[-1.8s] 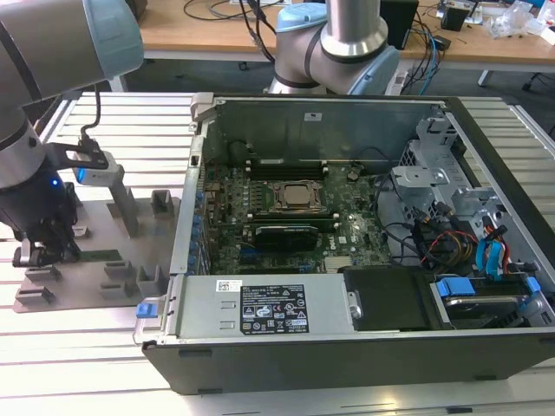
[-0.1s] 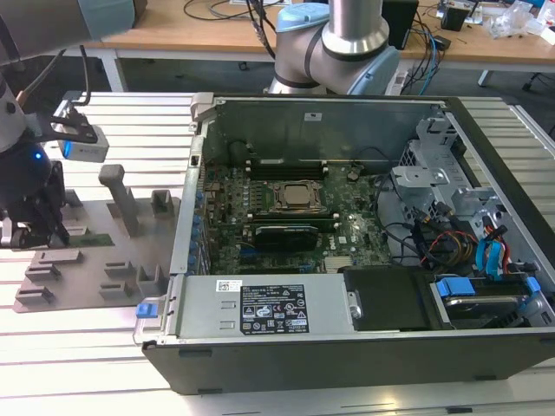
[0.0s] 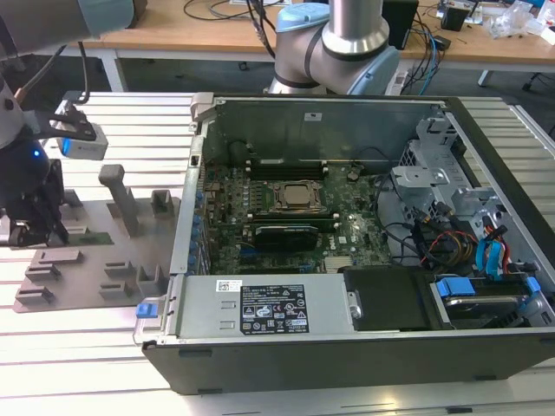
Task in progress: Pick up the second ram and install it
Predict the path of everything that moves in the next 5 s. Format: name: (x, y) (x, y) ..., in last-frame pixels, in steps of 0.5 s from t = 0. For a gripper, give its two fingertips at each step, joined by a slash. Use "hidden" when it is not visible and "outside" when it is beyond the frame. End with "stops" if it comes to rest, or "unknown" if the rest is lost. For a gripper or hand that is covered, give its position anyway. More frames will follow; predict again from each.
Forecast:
green RAM stick: (63, 240) (58, 234) (54, 229) (49, 224) (44, 218) (39, 211) (33, 204) (23, 191) (12, 177) (9, 172) (23, 172)
gripper: (63, 239)/(62, 241) (59, 233)/(58, 235) (56, 228)/(55, 230) (52, 223)/(51, 225) (47, 215)/(46, 218) (42, 208)/(41, 211) (39, 203)/(38, 206) (33, 194)/(32, 196) (19, 174)/(18, 176) (18, 171)/(17, 174) (37, 171)/(36, 174)

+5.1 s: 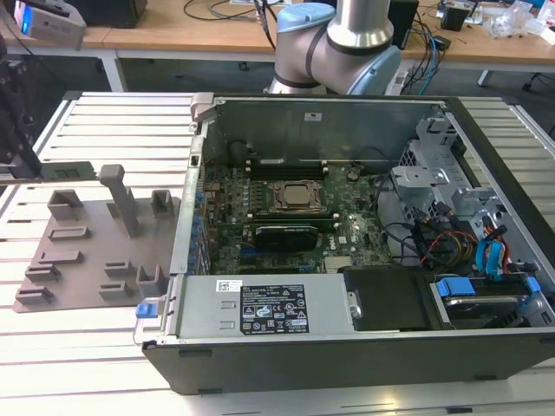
green RAM stick: (26, 172) (46, 172) (65, 172) (84, 172) (102, 172) (126, 172) (149, 172) (171, 172) (192, 172) (213, 171) (228, 171)
gripper: (40, 171)/(39, 174) (60, 171)/(59, 174) (76, 171)/(75, 173) (98, 171)/(97, 173) (116, 171)/(115, 173) (136, 171)/(135, 173) (156, 171)/(156, 173) (181, 170)/(181, 172) (202, 170)/(202, 172) (223, 170)/(223, 172) (239, 170)/(239, 172)

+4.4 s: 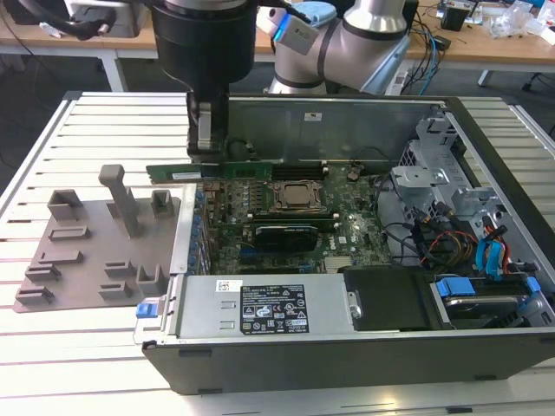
green RAM stick: (210, 172) (225, 171) (241, 170) (256, 169) (271, 168) (283, 169) (294, 170) (306, 171) (311, 172) (314, 173) (318, 174)
gripper: (218, 170)/(218, 172) (236, 170)/(236, 172) (250, 170)/(250, 172) (263, 169)/(263, 171) (276, 165)/(276, 167) (291, 162)/(291, 164) (302, 163)/(302, 165) (308, 169)/(309, 171) (310, 170)/(310, 172) (321, 171)/(322, 173) (321, 172)/(321, 174)

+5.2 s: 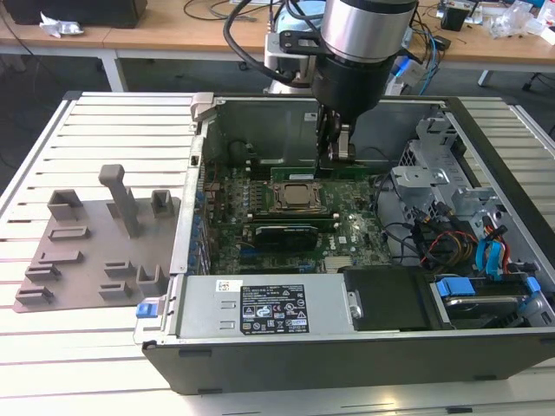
green RAM stick: (319, 174) (318, 173) (318, 172) (317, 172) (317, 171) (315, 171) (315, 173) (314, 180) (312, 183) stops
gripper: (320, 172)/(321, 174) (319, 169)/(319, 171) (317, 168)/(317, 170) (316, 168)/(316, 169) (316, 168)/(317, 169) (316, 168)/(316, 169) (315, 173)/(315, 175) (314, 178)/(314, 180) (314, 182)/(314, 183) stops

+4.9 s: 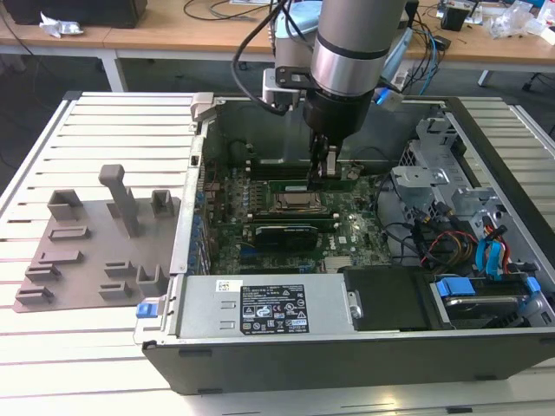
green RAM stick: (311, 186) (308, 190) (305, 195) (302, 199) (300, 203) (297, 207) (296, 209) stops
gripper: (313, 185)/(313, 187) (313, 187)/(313, 189) (311, 191)/(311, 193) (306, 197)/(306, 198) (300, 201)/(300, 203) (297, 206)/(297, 208) (296, 208)/(296, 209) stops

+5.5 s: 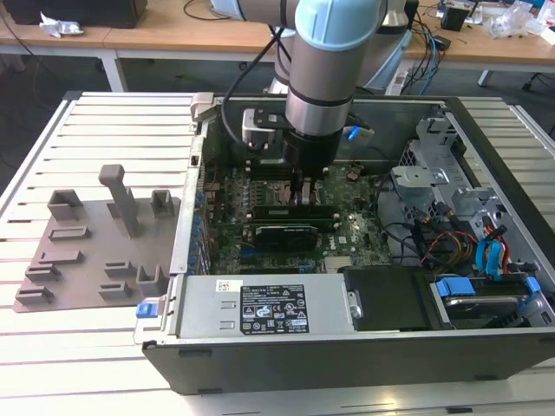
gripper: (295, 210)/(295, 211) (295, 211)/(295, 212) (295, 211)/(295, 213) (294, 213)/(294, 215) (294, 212)/(294, 216) (296, 192)/(296, 193) (297, 191)/(297, 191) (297, 191)/(297, 191) (320, 194)/(320, 194) (327, 206)/(327, 206) (326, 209)/(326, 209)

